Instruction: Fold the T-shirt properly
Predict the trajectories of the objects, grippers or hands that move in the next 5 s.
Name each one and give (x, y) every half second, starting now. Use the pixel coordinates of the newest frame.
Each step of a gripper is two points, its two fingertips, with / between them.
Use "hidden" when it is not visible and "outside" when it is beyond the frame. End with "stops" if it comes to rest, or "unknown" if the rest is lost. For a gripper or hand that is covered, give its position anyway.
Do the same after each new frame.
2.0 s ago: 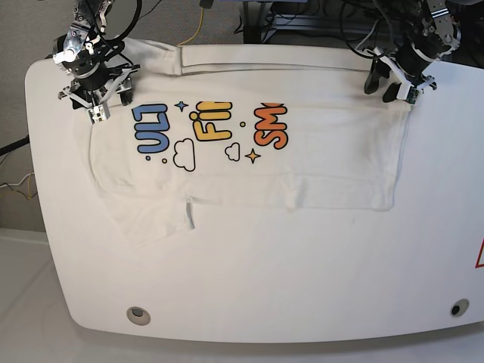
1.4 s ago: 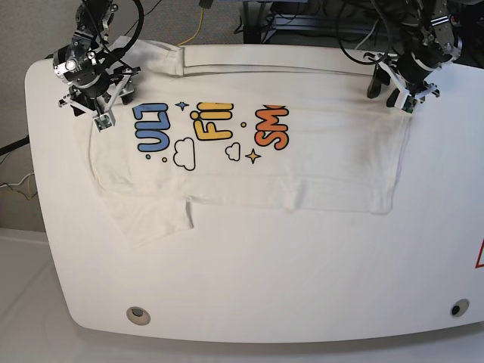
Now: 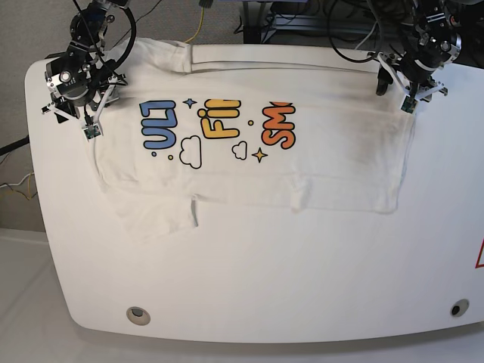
robot's left gripper: (398, 103)/(381, 95) (406, 115)/(388, 108) (416, 131)/(398, 124) (422, 145)/(404, 138) (441, 177)/(422, 169) (439, 183)/(421, 177) (443, 181)/(426, 177) (440, 177)/(424, 173) (435, 178)/(420, 174) (422, 179)/(406, 176) (412, 184)/(397, 182)
robot's right gripper: (102, 103)/(77, 111) (102, 103)/(77, 111) (95, 109)/(70, 117) (84, 128)/(58, 135) (74, 164)/(48, 169) (79, 182)/(53, 186) (90, 190)/(66, 193) (95, 185)/(71, 186) (103, 181)/(80, 181) (105, 177)/(83, 177) (106, 172)/(84, 172)

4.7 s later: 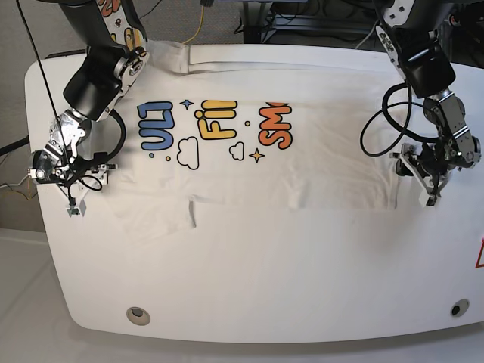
robot's left gripper: (416, 177)/(400, 174) (409, 187)/(394, 185) (409, 188)/(394, 186) (415, 193)/(399, 191) (425, 207)/(409, 205) (412, 201)/(397, 199) (408, 201)/(392, 199) (398, 197)/(383, 196) (393, 198)/(378, 196) (390, 198)/(377, 197) (384, 196)/(383, 196)

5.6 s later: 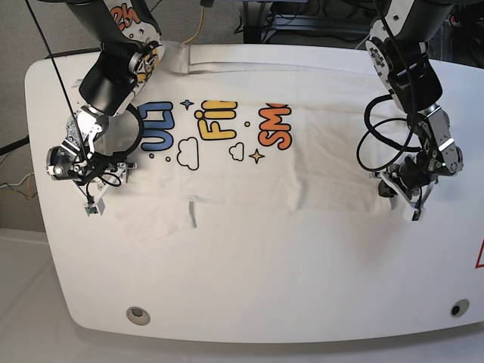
white printed T-shirt: (240, 138) (239, 138) (239, 138) (238, 138) (238, 143) (237, 148) (235, 143) (231, 136) (222, 134) (216, 134) (215, 135)
robot's left gripper: (384, 195)/(383, 195) (384, 195)/(383, 195) (384, 195)/(382, 195) (384, 194)/(383, 194) (387, 196)/(386, 196) (400, 204)/(399, 204) (403, 193)/(402, 193) (402, 182)/(400, 182) (403, 174)/(402, 174) stops
robot's right gripper: (125, 171)/(103, 172) (117, 172)/(111, 172) (116, 171)/(113, 171) (115, 172)/(113, 172) (107, 179)/(105, 179) (98, 181)/(95, 181) (89, 169)/(87, 169) (83, 159)/(80, 159) (81, 156)/(78, 156) (82, 148)/(80, 148) (84, 136)/(81, 137)

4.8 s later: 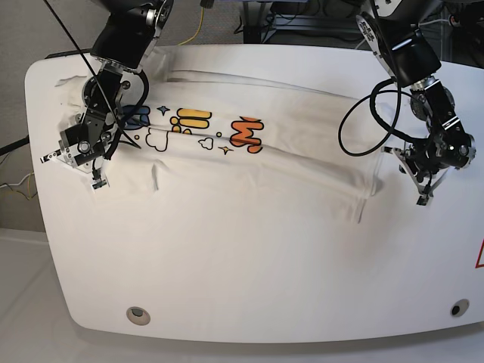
white printed T-shirt: (216, 135) (215, 136) (215, 137) (215, 137) (215, 137) (215, 137) (215, 137) (215, 137) (216, 136) (222, 135) (229, 137)
robot's left gripper: (403, 172)/(402, 171) (403, 172)/(402, 171) (402, 184)/(395, 182) (402, 213)/(379, 206) (380, 220)/(359, 215) (369, 217)/(349, 213) (362, 216)/(343, 213) (347, 219)/(327, 217) (338, 211)/(336, 211) (356, 207)/(354, 207) (373, 218)/(371, 218)
robot's right gripper: (83, 140)/(81, 141) (81, 131)/(79, 132) (83, 123)/(80, 124) (87, 127)/(84, 128) (91, 127)/(88, 128) (91, 127)/(88, 128) (91, 127)/(88, 128) (90, 127)/(88, 128) (91, 127)/(88, 128) (90, 132)/(88, 133) (91, 132)/(88, 133)

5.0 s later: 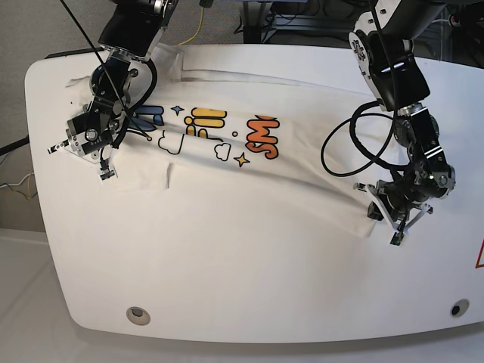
white printed T-shirt: (229, 138) (229, 132) (228, 126) (229, 122) (231, 118) (231, 116) (231, 114) (231, 111) (229, 109) stops
robot's left gripper: (373, 218)/(371, 217) (373, 202)/(372, 201) (372, 178)/(370, 178) (380, 167)/(378, 167) (383, 159)/(382, 158) (383, 150)/(382, 150) (385, 142)/(383, 142) (382, 128)/(380, 127) (375, 130)/(374, 129) (376, 135)/(374, 135) (384, 137)/(368, 132)

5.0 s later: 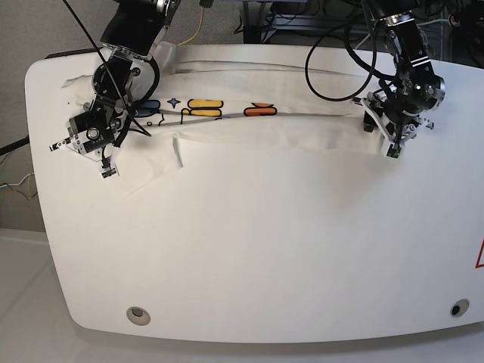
robot's left gripper: (384, 137)/(368, 132) (406, 154)/(390, 152) (413, 169)/(396, 167) (414, 172)/(397, 170) (418, 176)/(400, 174) (422, 178)/(405, 177) (423, 185)/(406, 183) (423, 184)/(406, 181) (423, 184)/(406, 182) (423, 184)/(406, 181) (418, 186)/(400, 183)
robot's right gripper: (95, 129)/(90, 131) (96, 129)/(89, 131) (96, 129)/(89, 131) (102, 120)/(82, 127) (99, 122)/(73, 131) (85, 145)/(59, 153) (84, 173)/(58, 174) (108, 168)/(84, 165) (126, 181)/(104, 177) (129, 187)/(109, 182) (130, 184)/(109, 179)

